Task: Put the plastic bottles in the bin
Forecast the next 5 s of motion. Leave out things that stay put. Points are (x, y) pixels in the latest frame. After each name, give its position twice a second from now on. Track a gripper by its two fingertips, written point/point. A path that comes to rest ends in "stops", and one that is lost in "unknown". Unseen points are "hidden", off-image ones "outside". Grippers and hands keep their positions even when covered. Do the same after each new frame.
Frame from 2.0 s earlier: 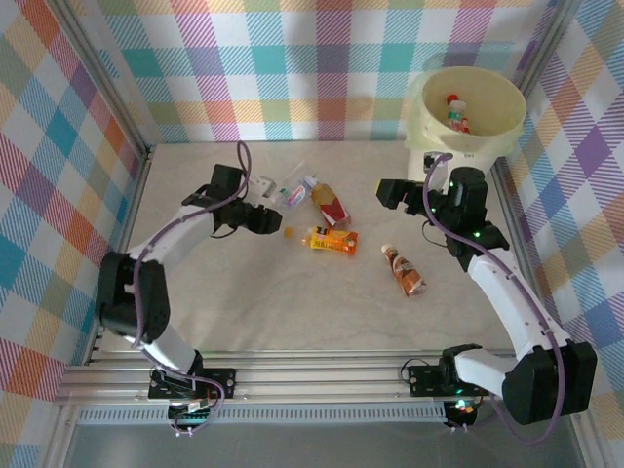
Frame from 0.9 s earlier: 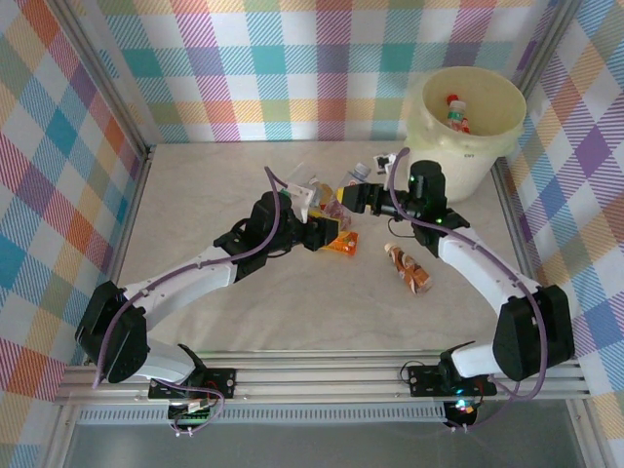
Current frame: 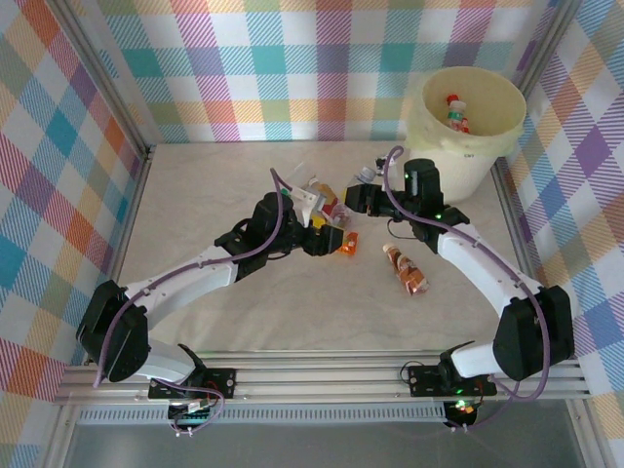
clear bottle with purple label: (350, 199) (364, 200) (394, 164) (449, 117) hidden hidden hidden (451, 127) stops
brown coffee bottle: (407, 270) (409, 269) (405, 270) (408, 269) (407, 269) (406, 270) (406, 270) (406, 270) (406, 270) (402, 274) (394, 284)
robot's left gripper: (325, 223)/(344, 233) (317, 212)/(340, 225) (304, 211)/(334, 224) (294, 213)/(326, 222) (289, 215)/(321, 222) (285, 219)/(317, 223) (281, 225)/(314, 227) (271, 223)/(303, 219) (257, 233)/(288, 222) (253, 245)/(282, 231) (253, 245)/(282, 231)
robot's right gripper: (343, 194)/(353, 195) (356, 190)/(369, 190) (384, 147)/(401, 145) (453, 91)/(471, 95) (478, 76)/(497, 80) (469, 86)/(495, 88) (455, 86)/(493, 89) (438, 111)/(476, 115) (394, 204)/(421, 209) (373, 250)/(402, 257) (372, 271)/(404, 277)

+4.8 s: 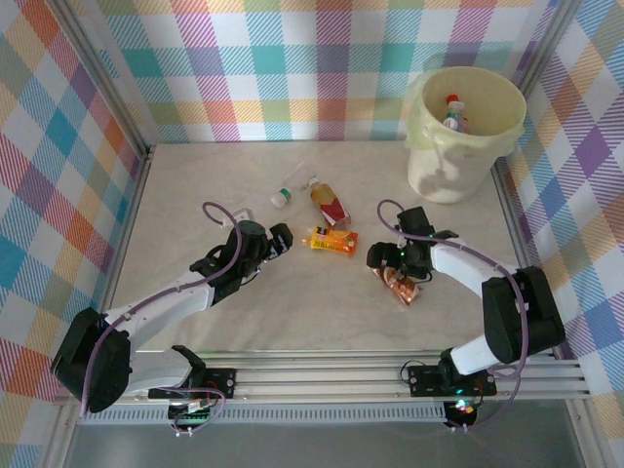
brown coffee bottle: (395, 281) (394, 290) (393, 296) (388, 267) (407, 205) (442, 121) (470, 79) (470, 71) (449, 95) stops
robot's left gripper: (253, 245)/(282, 231) (254, 246)/(283, 233) (255, 248)/(284, 234) (261, 244)/(290, 231) (265, 243)/(293, 230) (265, 243)/(293, 230) (263, 240)/(292, 226) (255, 243)/(284, 228) (253, 244)/(281, 229) (253, 245)/(282, 231) (256, 229)/(286, 217)
robot's right gripper: (373, 262)/(403, 269) (369, 283)/(402, 286) (381, 290)/(400, 291) (377, 263)/(393, 266) (383, 199)/(398, 204) (438, 101)/(451, 108) (480, 57)/(491, 68) (475, 52)/(484, 69) (466, 53)/(481, 78) (466, 55)/(490, 80) (420, 98)/(451, 106)

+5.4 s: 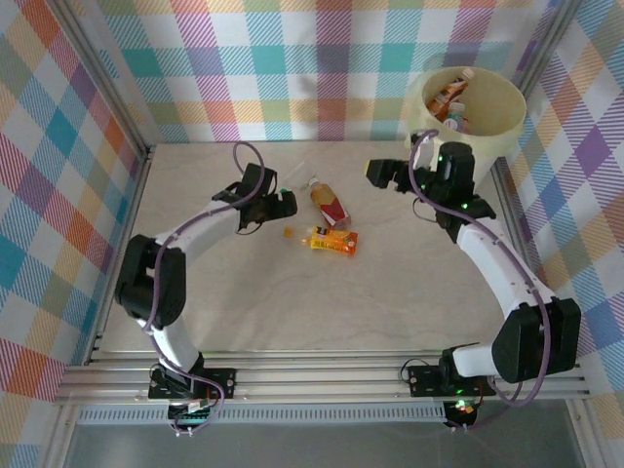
clear bottle with green band: (294, 183) (294, 183) (293, 184) (292, 184) (286, 186) (311, 184) (344, 186) (352, 194) (356, 196) (362, 195) (380, 175)
robot's left gripper: (256, 211)/(287, 205) (267, 198)/(293, 202) (275, 194)/(295, 201) (277, 201)/(289, 205) (271, 211)/(282, 215) (295, 199)/(307, 203) (331, 207)/(343, 214) (342, 215)/(354, 222) (342, 219)/(353, 228) (344, 220)/(357, 229) (322, 209)/(354, 230)
robot's right gripper: (369, 163)/(395, 162) (371, 180)/(395, 185) (375, 187)/(400, 191) (378, 190)/(405, 194) (377, 189)/(402, 195) (369, 186)/(391, 192) (361, 189)/(381, 194) (357, 179)/(373, 184) (357, 184)/(366, 187) (361, 184)/(370, 188) (378, 154)/(392, 158)

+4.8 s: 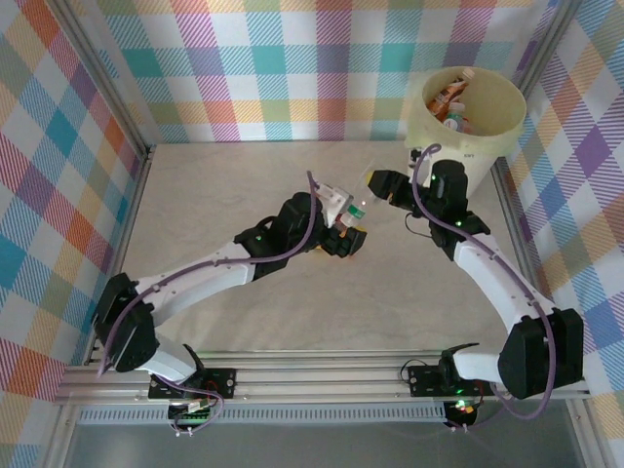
clear bottle with green band: (367, 194) (401, 145) (450, 86) (467, 89) (467, 111) (468, 117) stops
robot's left gripper: (334, 211)/(362, 230) (302, 213)/(336, 229) (278, 217)/(315, 228) (272, 218)/(309, 226) (272, 220)/(308, 226) (266, 222)/(302, 224) (256, 232)/(290, 224) (253, 245)/(284, 229) (250, 252)/(279, 233) (241, 253)/(268, 232) (227, 261)/(253, 238)
robot's right gripper: (369, 176)/(380, 180) (405, 128)/(420, 133) (452, 68)/(471, 73) (477, 71)/(500, 74) (461, 85)/(496, 87) (445, 89)/(482, 93) (426, 105)/(461, 110) (362, 177)/(389, 170) (330, 232)/(350, 218) (309, 257)/(326, 232) (301, 262)/(312, 233)

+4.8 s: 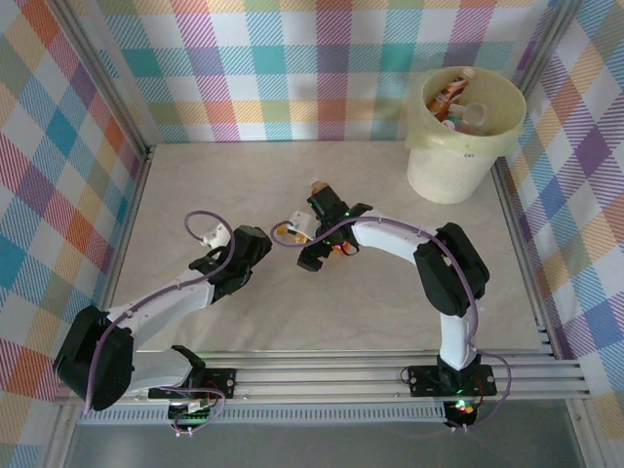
orange juice bottle: (316, 238) (311, 237) (314, 242) (314, 243) (313, 243) (312, 241) (314, 234) (308, 240) (329, 201) (403, 108) (469, 71)
red and gold tea bottle: (330, 204) (330, 204) (330, 203) (330, 202) (330, 201) (328, 201) (333, 195) (338, 188) stops
robot's left gripper: (230, 260)/(256, 237) (227, 261)/(252, 237) (226, 260)/(252, 237) (234, 258)/(260, 236) (237, 255)/(263, 233) (235, 254)/(261, 233) (217, 260)/(241, 235) (218, 262)/(242, 238) (239, 254)/(264, 233) (256, 243)/(280, 224) (261, 240)/(285, 223)
robot's right gripper: (303, 261)/(314, 233) (301, 258)/(310, 235) (312, 260)/(317, 247) (320, 267)/(326, 251) (321, 276)/(327, 256) (316, 268)/(323, 247) (311, 237)/(315, 212) (309, 254)/(312, 230) (319, 228)/(327, 213) (401, 109)/(419, 101) (461, 69)/(483, 69)

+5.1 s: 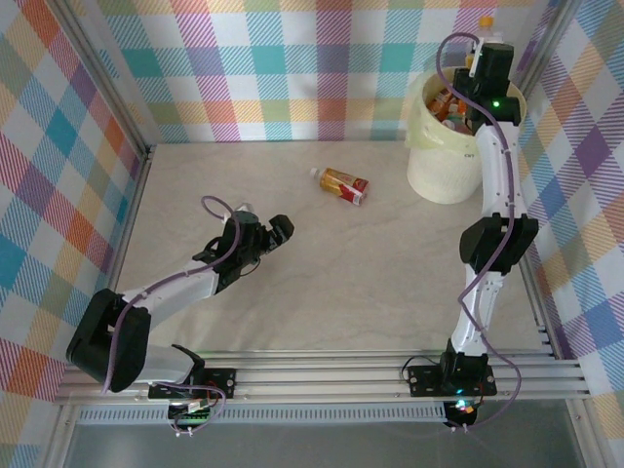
orange juice bottle: (481, 66) (495, 94) (501, 106) (501, 106) (501, 106) (501, 106) (501, 106) (501, 106) (501, 106) hidden hidden
red and gold tea bottle: (341, 185) (341, 185) (341, 185) (341, 185) (339, 186) (338, 188) (342, 175) (355, 136) (439, 76) (466, 52) (452, 86)
robot's left gripper: (263, 241)/(287, 224) (269, 238)/(295, 224) (274, 236)/(299, 223) (266, 232)/(291, 216) (258, 235)/(283, 217) (258, 237)/(283, 219) (259, 240)/(284, 222) (274, 230)/(297, 214) (287, 228)/(310, 216) (285, 228)/(309, 216) (276, 225)/(300, 213)
robot's right gripper: (464, 75)/(487, 76) (485, 99)/(518, 104) (473, 85)/(511, 96) (360, 141)/(388, 131) (332, 188)/(351, 167) (328, 200)/(344, 178) (335, 199)/(347, 187) (345, 156)/(361, 143) (426, 81)/(449, 80) (457, 51)/(474, 61) (448, 66)/(477, 84)

